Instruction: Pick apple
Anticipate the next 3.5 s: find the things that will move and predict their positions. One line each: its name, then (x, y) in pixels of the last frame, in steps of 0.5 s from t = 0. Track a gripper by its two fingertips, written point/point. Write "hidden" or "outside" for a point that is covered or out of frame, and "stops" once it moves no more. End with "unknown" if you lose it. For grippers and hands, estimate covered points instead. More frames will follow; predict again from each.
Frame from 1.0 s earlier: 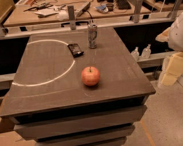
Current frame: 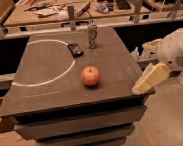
red apple: (91, 76) (91, 76) (91, 76) (91, 76) (91, 76) (91, 75) (92, 70) (93, 65)
robot gripper: (135, 91)/(143, 46) (117, 92)/(129, 50) (100, 94)/(115, 55) (90, 93)/(105, 56) (83, 93)/(97, 60) (80, 89)/(93, 62) (82, 81)/(94, 59) (85, 73)/(94, 57)

